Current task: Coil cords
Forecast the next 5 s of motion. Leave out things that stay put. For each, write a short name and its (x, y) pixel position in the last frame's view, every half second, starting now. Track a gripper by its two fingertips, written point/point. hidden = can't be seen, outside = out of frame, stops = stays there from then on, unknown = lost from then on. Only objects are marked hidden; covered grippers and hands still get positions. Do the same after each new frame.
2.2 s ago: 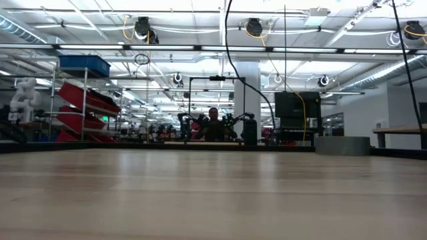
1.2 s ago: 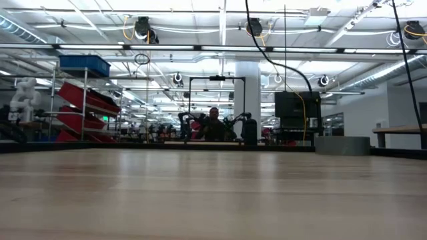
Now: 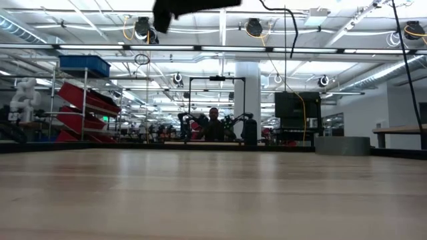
black cord: (288, 11) (291, 19) (291, 21) (292, 22) (289, 22) (277, 27) hidden hidden hidden hidden hidden
robot's left gripper: (243, 9)/outside (269, 13)/outside (264, 29)/(280, 10) (282, 14)/outside (285, 12)/(291, 3) (261, 23)/(261, 23) outside outside outside outside outside

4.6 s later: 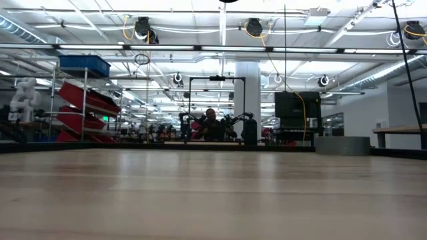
black cord: hidden hidden hidden hidden hidden (236, 11) (228, 21) (233, 7) hidden hidden hidden
robot's left gripper: outside outside outside outside outside outside (231, 25)/(233, 23) outside outside outside outside

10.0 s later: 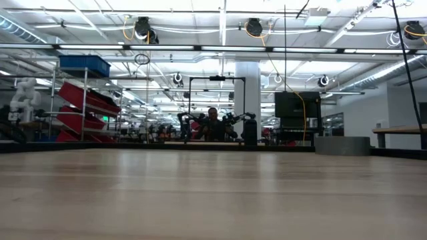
black cord: (304, 7) (308, 17) (309, 23) (314, 26) (313, 25) (307, 25) (300, 27) (299, 24) (293, 8) (291, 3) (292, 4)

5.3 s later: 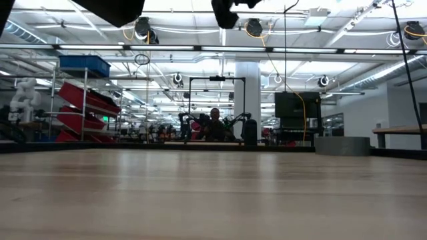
robot's left gripper: outside outside outside outside outside (295, 10)/(308, 8) (297, 12)/(298, 12) outside outside outside outside

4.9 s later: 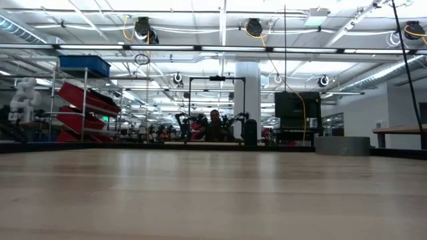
black cord: hidden hidden hidden hidden hidden hidden hidden hidden (306, 23) (248, 12) hidden
robot's right gripper: outside outside (250, 10)/(250, 10) (247, 16)/(247, 16) (248, 15)/(248, 15) (249, 13)/(249, 13) (249, 11)/(249, 11) (249, 9)/(249, 9) (248, 7)/(248, 7) (248, 7)/(248, 7) (250, 1)/(250, 1)

